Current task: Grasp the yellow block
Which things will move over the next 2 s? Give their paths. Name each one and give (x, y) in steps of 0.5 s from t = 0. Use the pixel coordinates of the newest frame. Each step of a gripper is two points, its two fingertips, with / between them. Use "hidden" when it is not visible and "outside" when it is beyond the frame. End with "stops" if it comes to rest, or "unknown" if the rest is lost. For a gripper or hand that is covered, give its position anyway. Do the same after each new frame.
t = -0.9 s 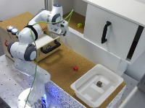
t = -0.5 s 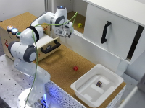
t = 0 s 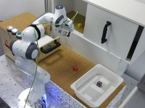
gripper: (69, 32)/(62, 30) (69, 28)/(63, 25) (73, 24)/(68, 21) (77, 24)/(71, 21) (78, 24)/(73, 21)

